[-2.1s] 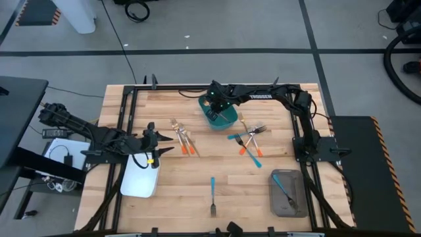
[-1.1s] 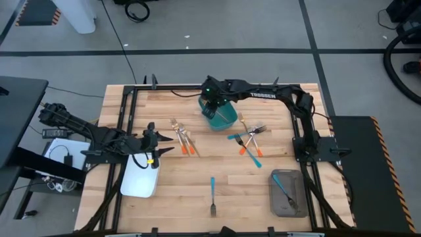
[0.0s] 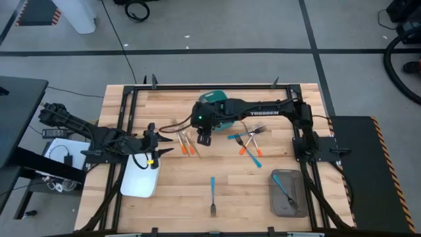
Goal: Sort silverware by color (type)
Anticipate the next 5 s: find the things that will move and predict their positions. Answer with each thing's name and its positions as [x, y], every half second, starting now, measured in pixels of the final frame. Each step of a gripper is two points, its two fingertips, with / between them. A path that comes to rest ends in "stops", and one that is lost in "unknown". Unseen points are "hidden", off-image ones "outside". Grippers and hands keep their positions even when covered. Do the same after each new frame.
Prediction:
robot's right gripper: [198, 132]/[199, 125] [204, 141]/[204, 135] [220, 141]/[220, 134] [222, 148]/[222, 141] [224, 152]/[224, 146] [231, 150]/[231, 143] [239, 142]/[240, 136] [240, 140]/[242, 134] [241, 135]/[241, 130] stops

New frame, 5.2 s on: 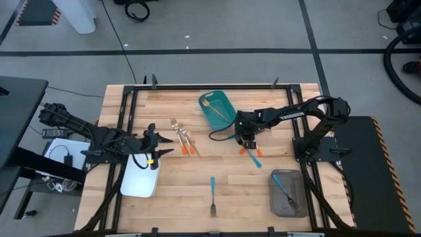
blue-handled fork: [247, 133] [248, 135] [241, 131] [233, 131] [228, 134] [225, 137] [221, 139] [219, 142] [221, 144] [225, 146] [232, 149]
robot's right gripper: [243, 137]/[243, 132] [243, 136]/[243, 135] [236, 132]/[236, 131] [225, 134]/[225, 133] [220, 135]/[221, 134] [219, 137]/[219, 136] [214, 139]/[214, 138] [213, 141]/[213, 140] [215, 143]/[215, 142] [219, 146]/[219, 145] [226, 148]/[226, 147]

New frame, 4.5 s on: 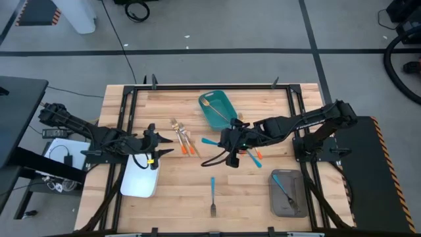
blue-handled fork: [225, 145] [232, 148] [239, 151] [246, 155] [253, 160] [258, 165] [263, 170] [269, 173] [274, 175] [279, 177] [281, 181]
robot's left gripper: [173, 142]/[174, 149] [173, 142]/[174, 149] [173, 142]/[174, 149] [173, 141]/[174, 149] [175, 137]/[176, 145] [176, 128]/[178, 137] [175, 117]/[178, 125] [177, 120]/[179, 128] [176, 117]/[178, 126] stops
robot's right gripper: [219, 145]/[219, 144] [225, 148]/[225, 147] [233, 151]/[233, 150] [241, 155]/[241, 154] [248, 160]/[248, 158] [253, 164]/[254, 162] [259, 167]/[260, 166] [267, 171]/[268, 169] [271, 171]/[272, 170] [276, 174]/[277, 173] [283, 180]/[284, 179]

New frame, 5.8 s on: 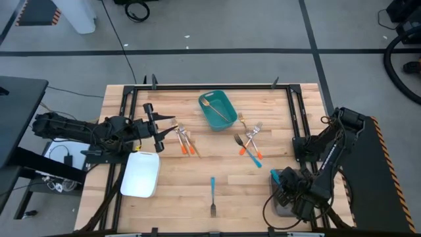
robot's left gripper: [175, 117]/[178, 126] [175, 117]/[178, 126] [175, 117]/[178, 126] [175, 117]/[178, 126] [176, 117]/[178, 126] [179, 124]/[180, 132] [183, 130]/[183, 139] [183, 130]/[183, 138] [182, 132]/[183, 140] [183, 133]/[183, 141] [187, 131]/[188, 138]
robot's right gripper: [283, 185]/[284, 184] [283, 186]/[284, 185] [286, 188]/[287, 187] [284, 189]/[287, 187] [282, 190]/[288, 185] [276, 181]/[281, 175] [264, 170]/[268, 163] [258, 162]/[262, 156] [248, 158]/[253, 151] [243, 150]/[247, 144] [236, 148]/[240, 141]

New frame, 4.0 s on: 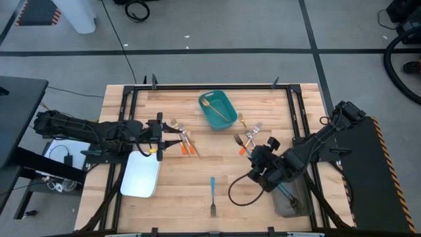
robot's left gripper: [182, 132]/[183, 140] [183, 133]/[183, 141] [187, 131]/[188, 138] [188, 116]/[192, 121] [191, 131]/[193, 137] [193, 138]/[194, 144] [186, 138]/[184, 144] [184, 137]/[180, 143] [184, 136]/[180, 142] [182, 137]/[180, 140] [179, 136]/[178, 138]
robot's right gripper: [248, 158]/[253, 151] [243, 150]/[247, 144] [236, 148]/[240, 141] [234, 130]/[239, 124] [240, 117]/[246, 111] [248, 123]/[253, 117] [248, 128]/[253, 121] stops

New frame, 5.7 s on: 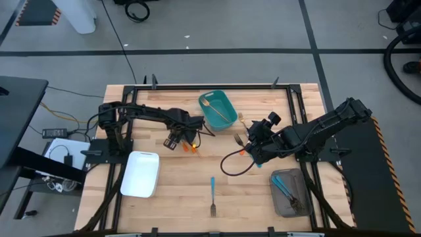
gold fork: [186, 138] [186, 138] [186, 138] [187, 138] [192, 139] [192, 139] [192, 139] [193, 139] [195, 138] stops
robot's left gripper: [180, 133]/[177, 138] [179, 133]/[177, 138] [178, 133]/[177, 136] [177, 134]/[177, 135] [178, 134]/[177, 134] [177, 133]/[175, 136] [179, 133]/[177, 135] [183, 135]/[183, 137] [188, 138]/[187, 141] [189, 140]/[187, 144] [188, 140]/[187, 141]

